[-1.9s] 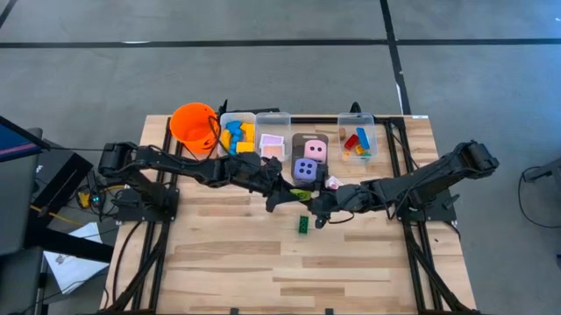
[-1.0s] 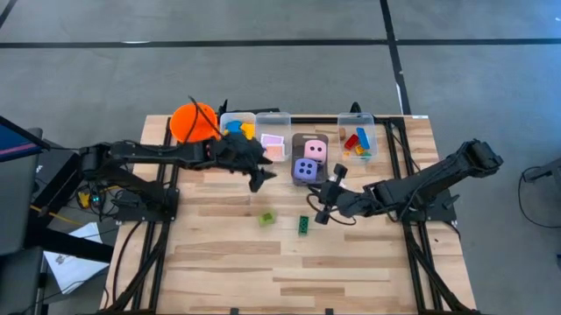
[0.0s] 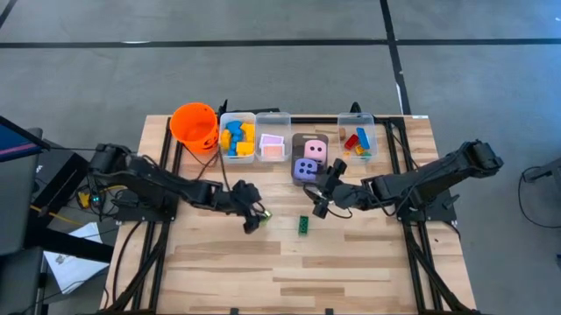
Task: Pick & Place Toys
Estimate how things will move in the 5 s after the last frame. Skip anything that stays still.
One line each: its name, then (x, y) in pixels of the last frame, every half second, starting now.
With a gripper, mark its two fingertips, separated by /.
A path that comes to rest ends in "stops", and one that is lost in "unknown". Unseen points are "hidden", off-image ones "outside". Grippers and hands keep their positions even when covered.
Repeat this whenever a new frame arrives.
lime green toy brick: (264, 217) (264, 217) (264, 216) (267, 207) (271, 200) (279, 196) (285, 192) (295, 199) (295, 201) (305, 187) (315, 173)
robot's left gripper: (261, 200)/(267, 218) (258, 213)/(267, 230) (254, 216)/(260, 226) (258, 217)/(260, 223) (270, 201)/(271, 207) (278, 200)/(278, 205) (283, 196)/(282, 201) (293, 202)/(293, 207) (293, 203)/(292, 209) (292, 197)/(291, 205) (280, 165)/(281, 175)
robot's right gripper: (304, 188)/(311, 173) (304, 187)/(311, 172) (304, 187)/(311, 172) (303, 190)/(309, 174) (299, 220)/(297, 202) (297, 211)/(295, 195) (294, 208)/(293, 190) (293, 206)/(292, 189) (293, 204)/(293, 193) (295, 201)/(296, 194) (307, 179)/(310, 174)

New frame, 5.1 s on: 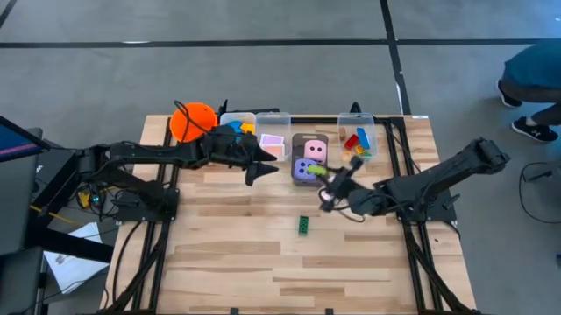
lime green toy brick: (317, 170) (371, 136) (359, 132) (353, 128) stops
robot's left gripper: (277, 161)/(279, 171) (278, 165)/(279, 174) (279, 174)/(279, 184) (279, 175)/(279, 184) (284, 192)/(282, 207) (296, 199)/(295, 216) (300, 204)/(298, 225) (299, 210)/(297, 234) (305, 214)/(302, 237) stops
robot's right gripper: (315, 173)/(319, 168) (370, 140)/(375, 136) (365, 131)/(371, 127) (355, 132)/(368, 124) (323, 184)/(328, 169) (319, 198)/(323, 182) stops

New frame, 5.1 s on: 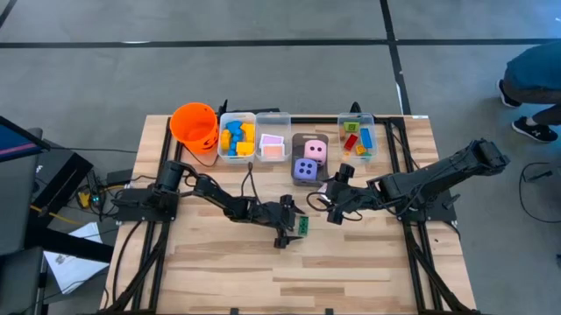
dark green toy brick: (303, 225) (304, 224) (304, 223) (307, 217) (312, 207) (303, 201) (299, 197) (303, 192) (310, 181) (317, 169) (328, 155)
robot's left gripper: (304, 215)/(302, 238) (302, 213)/(300, 235) (302, 213)/(302, 233) (304, 213)/(304, 230) (310, 201)/(311, 218) (299, 192)/(300, 210) (298, 189)/(298, 206) (302, 185)/(302, 202) (303, 180)/(303, 197) (302, 175)/(303, 195) (283, 160)/(286, 182)
robot's right gripper: (317, 198)/(322, 182) (317, 198)/(322, 182) (317, 198)/(322, 182) (317, 198)/(322, 182) (317, 194)/(321, 178) (316, 200)/(318, 183) (312, 202)/(310, 187) (305, 198)/(304, 185) (303, 198)/(302, 190) (304, 187)/(305, 181) (323, 157)/(327, 153)

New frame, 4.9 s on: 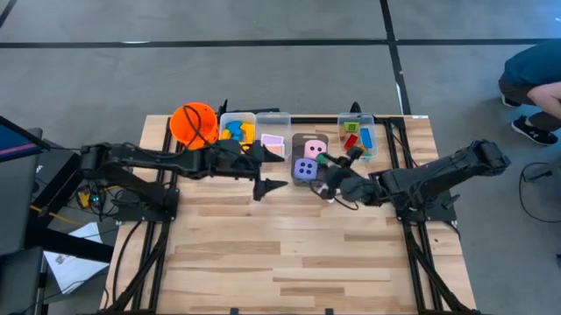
dark green toy brick: (323, 159) (351, 139) (355, 133) stops
playing card box: (331, 189) (331, 189) (331, 189) (331, 189) (331, 189) (319, 195) (310, 209) (309, 215) stops
robot's left gripper: (286, 162)/(289, 184) (279, 161)/(283, 182) (277, 163)/(281, 183) (276, 164)/(281, 184) (277, 164)/(282, 183) (276, 165)/(282, 183) (276, 165)/(281, 184) (287, 202)/(288, 225) (295, 210)/(296, 211) (307, 220)/(307, 220) (300, 221)/(300, 221)
robot's right gripper: (319, 162)/(322, 157) (346, 139)/(350, 136) (355, 136)/(369, 128) (338, 172)/(349, 160) (345, 175)/(346, 174) (337, 190)/(337, 190) (313, 213)/(313, 213) (308, 220)/(308, 220) (326, 206)/(326, 206) stops

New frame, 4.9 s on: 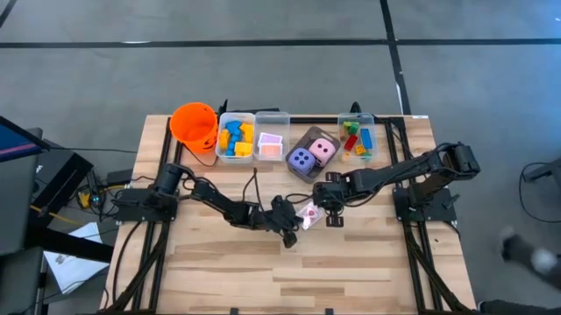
playing card box: (309, 215) (307, 216) (303, 216) (299, 215) (297, 215) (296, 214) (296, 214) (296, 214) (296, 211) (292, 191) (288, 172)
robot's left gripper: (300, 221)/(300, 221) (300, 220)/(300, 220) (296, 217)/(296, 217) (289, 212)/(289, 212) (279, 206)/(279, 206) (263, 195)/(263, 195) (261, 193)/(261, 193) (262, 193)/(262, 193) (262, 193)/(262, 193) (262, 193)/(262, 193) (262, 188)/(262, 188)
robot's right gripper: (323, 204)/(323, 204) (324, 211)/(324, 210) (318, 222)/(318, 222) (313, 221)/(313, 221) (310, 219)/(310, 215) (322, 216)/(322, 203) (331, 207)/(329, 196) (317, 216)/(317, 201) (304, 229)/(303, 208) (301, 227)/(301, 210) (294, 206)/(299, 190)

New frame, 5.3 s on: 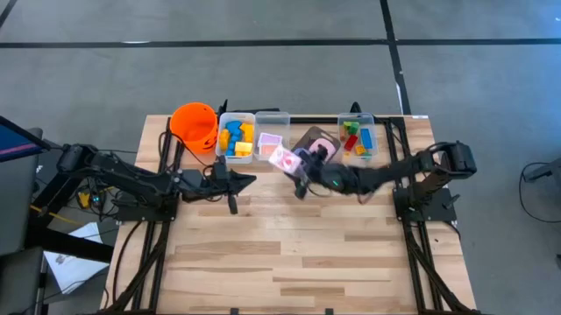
playing card box: (286, 160) (269, 129) (275, 131) stops
robot's left gripper: (257, 178)/(257, 178) (252, 175)/(252, 175) (251, 176)/(251, 176) (250, 176)/(250, 176) (249, 188)/(249, 188) (236, 189)/(236, 189) (236, 189)/(236, 189) (236, 188)/(236, 188) (236, 191)/(236, 191) (232, 196)/(232, 196) (226, 198)/(226, 198)
robot's right gripper: (285, 173)/(294, 158) (266, 139)/(277, 125) (272, 161)/(279, 144) (330, 227)/(326, 201) (349, 226)/(340, 203) (345, 222)/(336, 200) (345, 221)/(336, 200) (343, 221)/(335, 200) (351, 223)/(343, 203) (355, 220)/(347, 200) (360, 217)/(352, 196)

